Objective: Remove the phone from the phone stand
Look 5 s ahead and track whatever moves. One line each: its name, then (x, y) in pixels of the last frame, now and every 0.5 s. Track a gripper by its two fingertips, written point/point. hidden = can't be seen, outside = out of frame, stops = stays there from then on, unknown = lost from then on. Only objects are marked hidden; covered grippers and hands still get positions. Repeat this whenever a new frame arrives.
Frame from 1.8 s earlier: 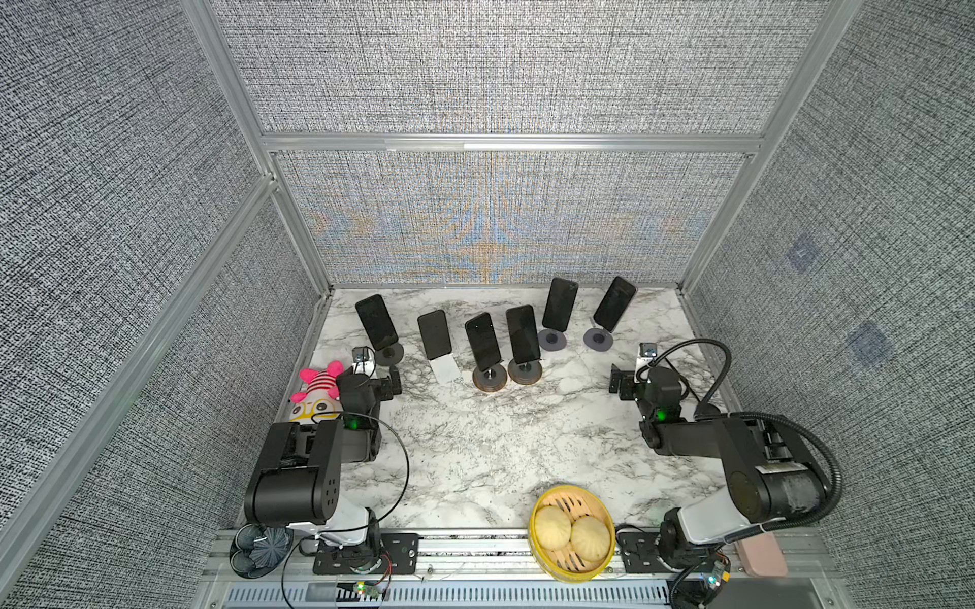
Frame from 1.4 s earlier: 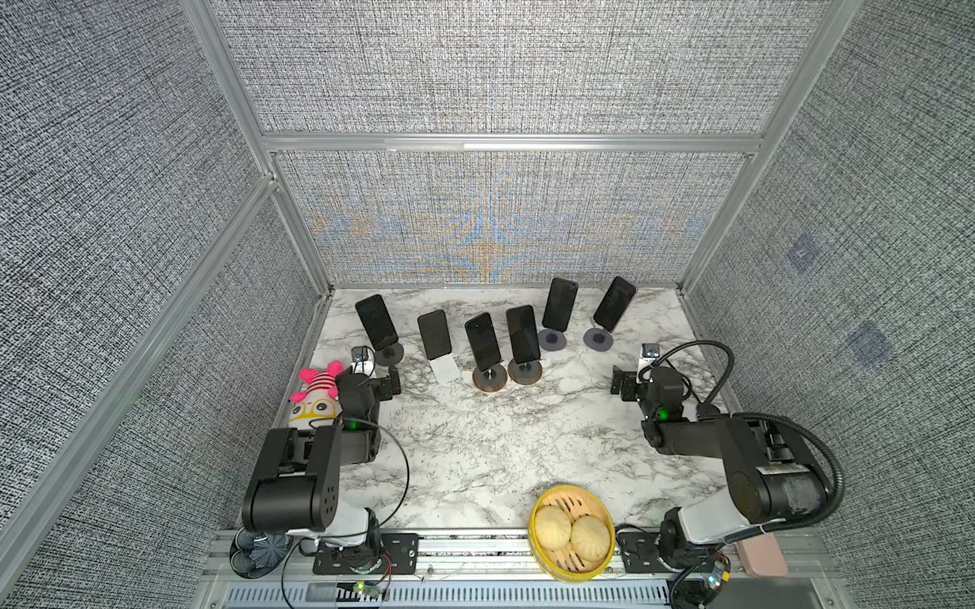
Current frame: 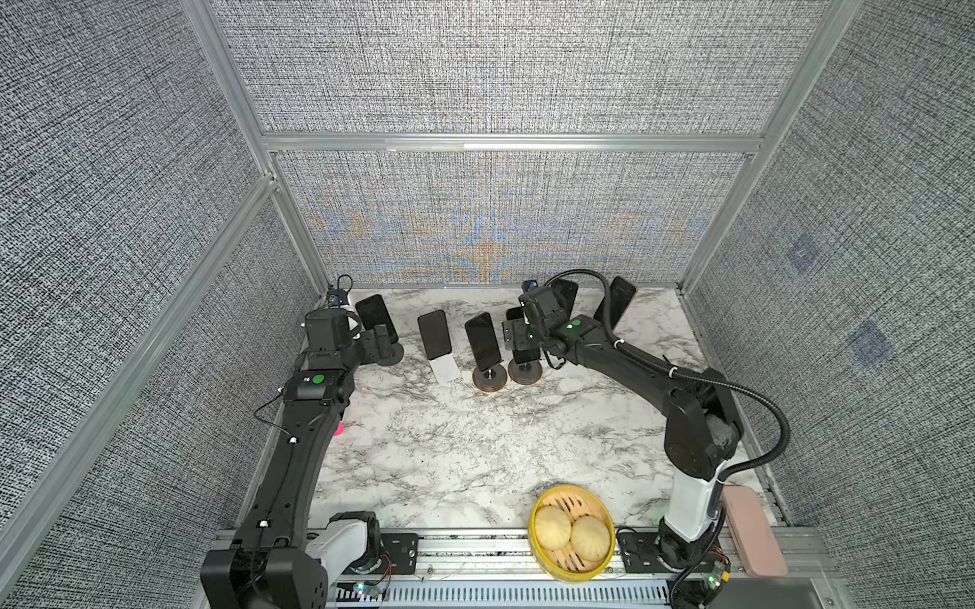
black smartphone: (523, 333) (523, 333) (523, 333) (523, 333) (523, 331) (530, 328) (568, 351) (599, 386) (604, 403) stops
robot's right gripper: (507, 331)/(543, 325) (505, 332)/(539, 325) (508, 338)/(538, 333) (511, 338)/(535, 333) (511, 336)/(534, 330) (516, 328)/(541, 323) (557, 353)/(583, 349) (595, 393)/(621, 393) (590, 407)/(615, 408) stops

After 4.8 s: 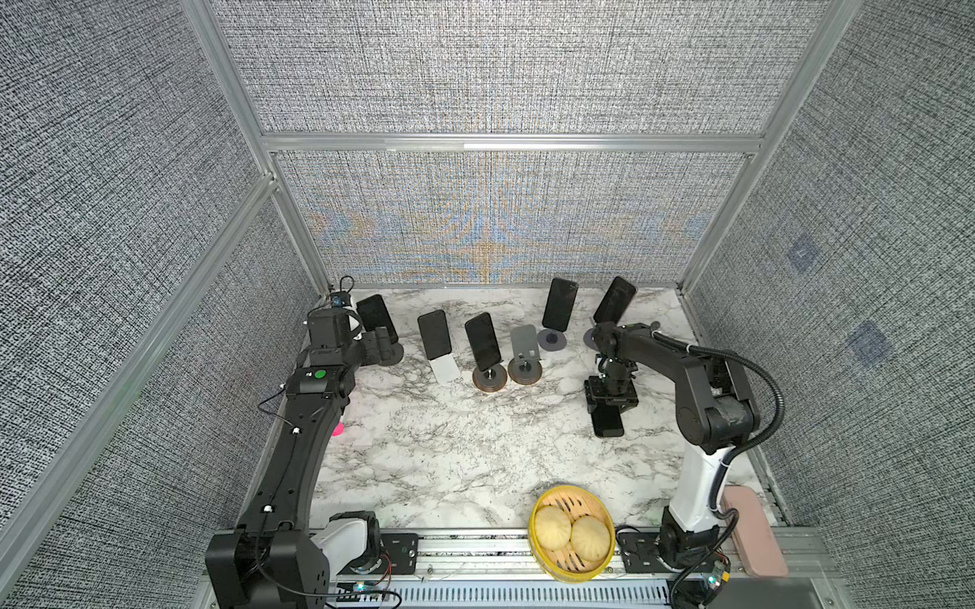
robot's right gripper: (591, 412)/(618, 412) (587, 411)/(620, 412) (587, 403)/(622, 404) (599, 361)/(638, 369) (609, 309)/(645, 323) (631, 305)/(638, 307) (625, 303)/(636, 305) (623, 301)/(631, 303) stops

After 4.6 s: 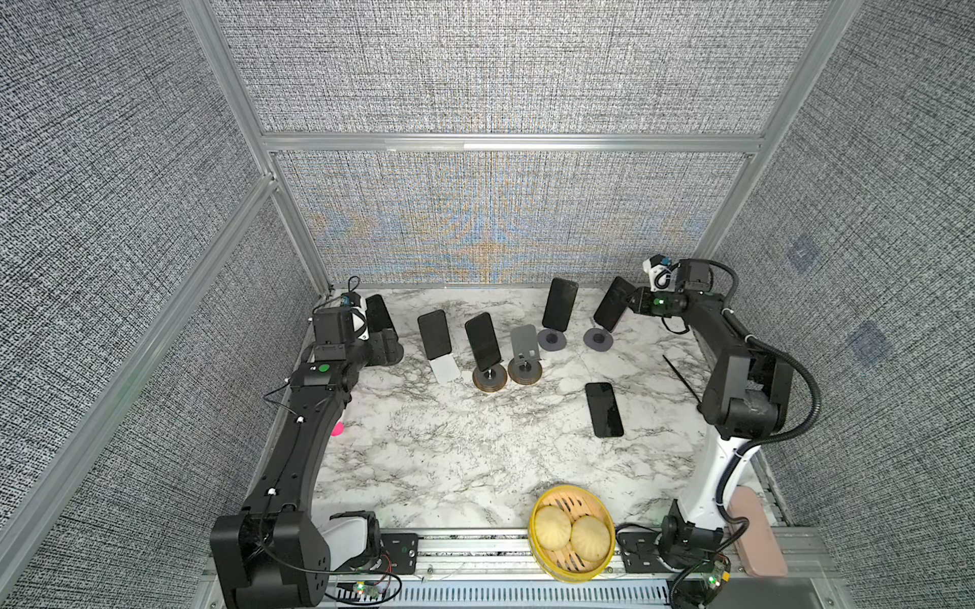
black smartphone: (614, 303) (617, 301) (619, 304) (598, 329) (574, 352) (569, 353) (565, 354) (561, 356) (563, 373) (566, 391) (563, 402)
robot's left gripper: (358, 341)/(394, 337) (357, 339)/(394, 336) (397, 315)/(437, 324) (525, 334)/(559, 359) (560, 352)/(592, 371) (557, 352)/(590, 368) (554, 352)/(581, 363) (552, 355)/(578, 363) (552, 379)/(580, 381) (551, 394)/(579, 393) (550, 405)/(577, 404)
robot's right gripper: (624, 299)/(628, 300) (624, 299)/(626, 299) (632, 296)/(634, 297) (608, 329)/(610, 330) (582, 346)/(583, 347) (581, 345)/(583, 346) (578, 346)/(579, 346) (575, 346)/(581, 348) (605, 359)/(617, 366) (620, 368)/(633, 376) (621, 369)/(634, 378)

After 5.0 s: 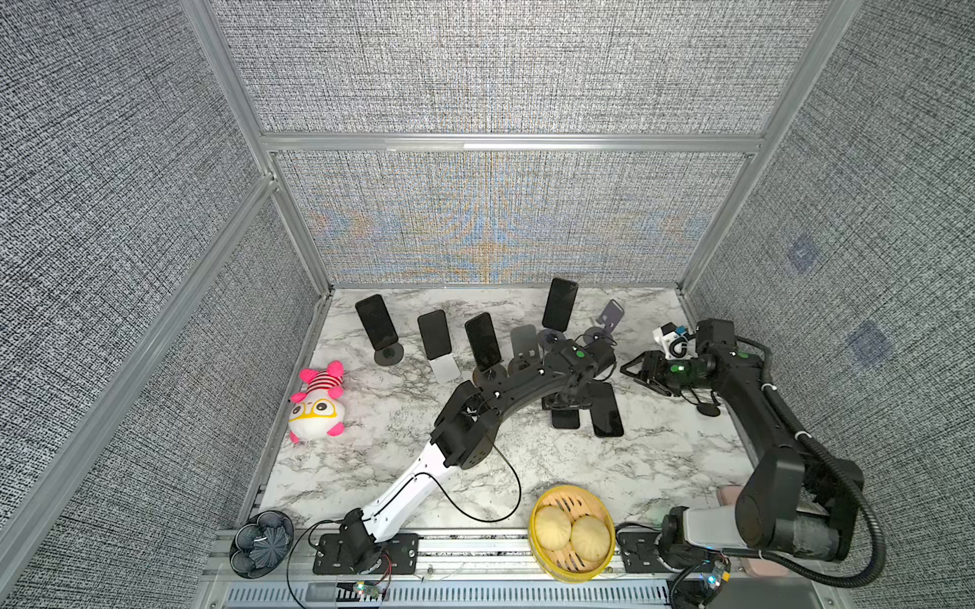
robot's left gripper: (551, 405)/(577, 405) (555, 411)/(582, 410) (555, 412)/(586, 411) (556, 412)/(589, 411) (566, 413)/(599, 410) (559, 404)/(598, 403) (532, 365)/(571, 364) (532, 343)/(569, 351) (523, 342)/(560, 354) stops
robot's right gripper: (621, 370)/(634, 378) (621, 373)/(634, 382) (621, 375)/(634, 383) (620, 385)/(634, 394) (620, 387)/(634, 396) (621, 383)/(638, 394) (613, 373)/(638, 382) (589, 328)/(605, 330) (580, 304)/(586, 304) (574, 296)/(580, 297) (570, 293)/(574, 294)

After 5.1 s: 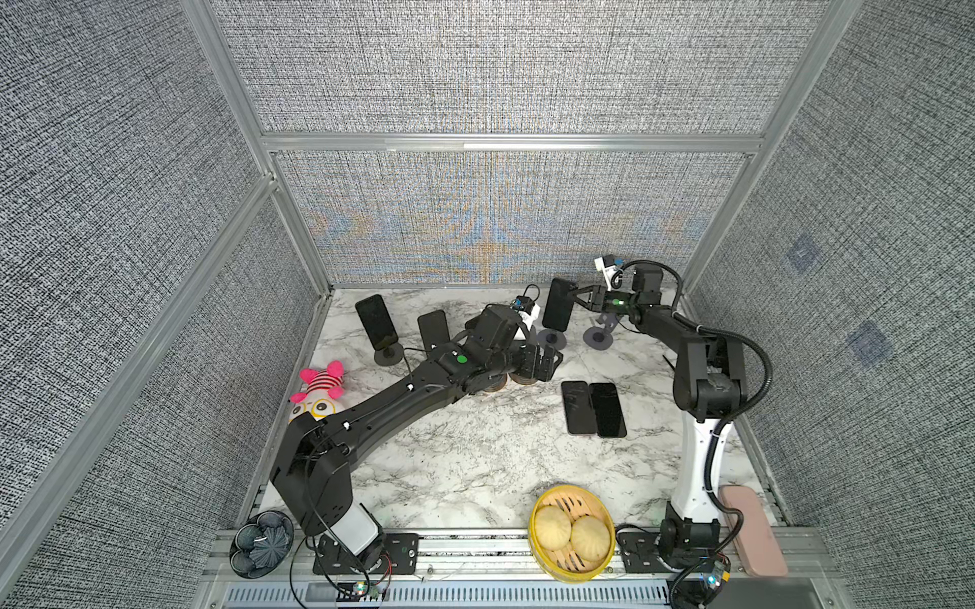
black smartphone: (559, 304) (558, 304) (558, 304) (564, 307) (567, 317) (566, 337) (564, 356) (558, 361) (552, 365) (550, 376) (549, 390)
robot's left gripper: (525, 347)/(561, 357) (524, 349)/(560, 358) (522, 349)/(559, 359) (523, 347)/(559, 356) (528, 344)/(565, 353) (548, 355)/(583, 366) (549, 358)/(584, 368) (551, 360)/(577, 366) (543, 366)/(569, 371) (535, 373)/(564, 376) (535, 396)/(563, 397)
robot's right gripper: (569, 293)/(572, 294) (568, 291)/(570, 292) (569, 292)/(570, 292) (574, 288)/(574, 288) (582, 307)/(583, 308) (580, 338)/(581, 338) (573, 340)/(575, 340) (571, 341)/(572, 341) (567, 342)/(572, 345) (585, 352)/(595, 357) (607, 373)/(619, 378)

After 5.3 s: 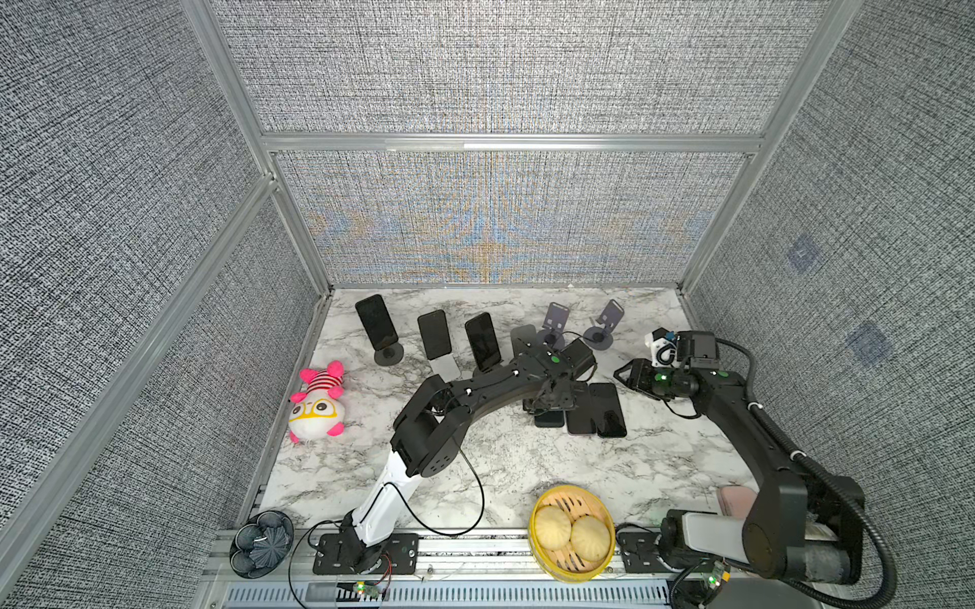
robot's left gripper: (534, 403)/(562, 402) (535, 408)/(563, 407) (534, 409)/(561, 407) (536, 413)/(562, 411) (535, 413)/(566, 411) (536, 414)/(567, 411) (538, 413)/(570, 412) (538, 413)/(573, 411) (539, 409)/(575, 408) (537, 390)/(576, 390) (508, 351)/(549, 357)

